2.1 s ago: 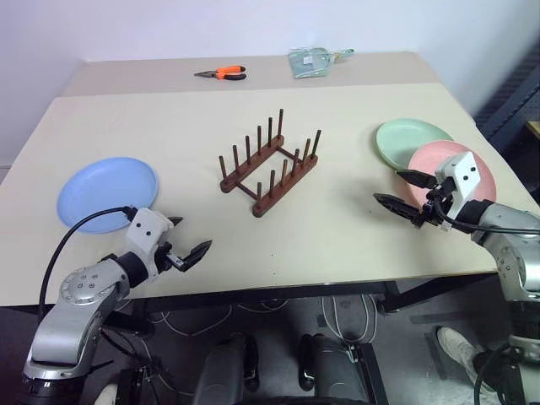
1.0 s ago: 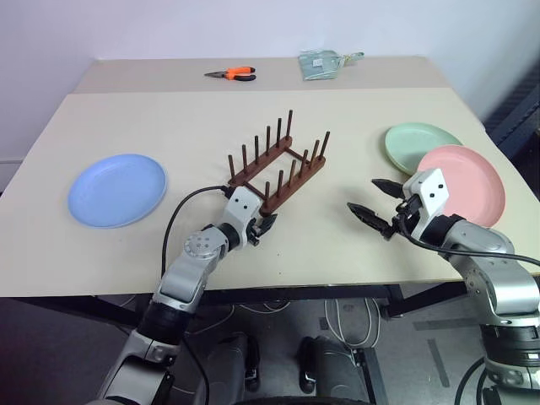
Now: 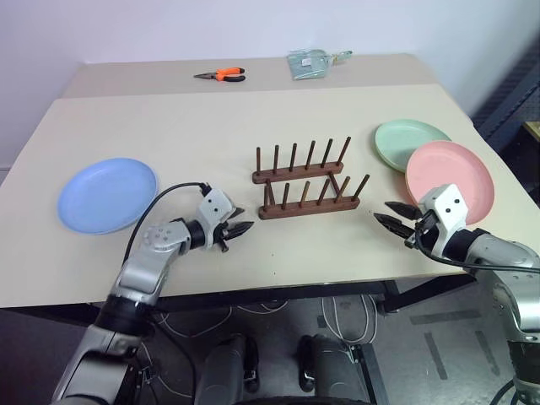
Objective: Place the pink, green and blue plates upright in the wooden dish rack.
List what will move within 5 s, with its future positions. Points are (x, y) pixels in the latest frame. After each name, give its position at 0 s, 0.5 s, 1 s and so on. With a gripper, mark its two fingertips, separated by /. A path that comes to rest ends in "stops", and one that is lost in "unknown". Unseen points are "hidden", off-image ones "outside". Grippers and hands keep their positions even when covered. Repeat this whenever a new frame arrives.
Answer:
wooden dish rack: (308, 183) (312, 171) (310, 160) stops
pink plate: (450, 182) (456, 185) (453, 182) (452, 182) (441, 154) (390, 69) (370, 97) (362, 116) (357, 123) stops
green plate: (415, 148) (420, 149) (417, 148) (417, 148) (426, 141) (422, 149) (422, 149) (422, 149) (421, 148) (433, 123) (468, 61)
left gripper: (246, 210)/(254, 222) (272, 202)/(285, 213) (257, 202)/(270, 212) (293, 207)/(304, 222) (289, 207)/(299, 222) (283, 206)/(294, 221) (282, 205)/(293, 220) (280, 204)/(291, 218) (274, 203)/(285, 217) stops
right gripper: (384, 202)/(373, 213) (344, 197)/(337, 204) (387, 179)/(370, 197) (419, 191)/(399, 207) (423, 162)/(417, 169) (397, 73)/(390, 78) (384, 81)/(378, 84) (396, 79)/(387, 82) (447, 107)/(425, 115) (428, 130)/(412, 145) (461, 55)/(447, 63)

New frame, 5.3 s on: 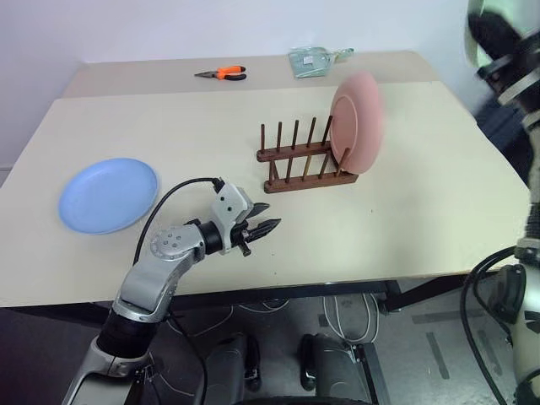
green plate: (489, 24) (346, 65) (322, 106) (323, 123) (319, 126) stops
blue plate: (110, 194) (110, 194) (110, 194) (109, 194) (116, 187) (158, 148) (200, 109) (231, 88) (252, 78) (273, 69) (282, 112)
left gripper: (270, 205)/(282, 219) (264, 205)/(276, 219) (263, 206)/(274, 220) (211, 180)/(234, 201) (94, 173)/(98, 188) (130, 143)/(131, 155) (166, 113)/(164, 122) (191, 106)/(190, 116) (198, 149)/(210, 162) (206, 192)/(231, 208) (213, 192)/(238, 208)
right gripper: (481, 10)/(468, 14) (362, 61)/(355, 64) (332, 90)/(325, 94) (347, 71)/(329, 93) (335, 79)/(312, 132) (295, 93)/(280, 141) (255, 107)/(247, 150) (237, 119)/(238, 136) (256, 97)/(253, 107) (275, 75)/(268, 78) (280, 101)/(274, 103)

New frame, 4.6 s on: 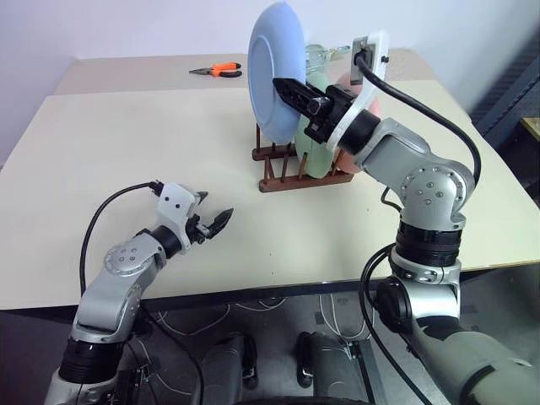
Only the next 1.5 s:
blue plate: (277, 73) (281, 116) (279, 130) (279, 130)
left gripper: (208, 192)/(234, 208) (213, 192)/(239, 207) (212, 194)/(237, 210) (192, 205)/(215, 223)
right gripper: (278, 78)/(273, 80) (288, 103)/(279, 112) (339, 124)/(318, 158) (417, 186)/(394, 204)

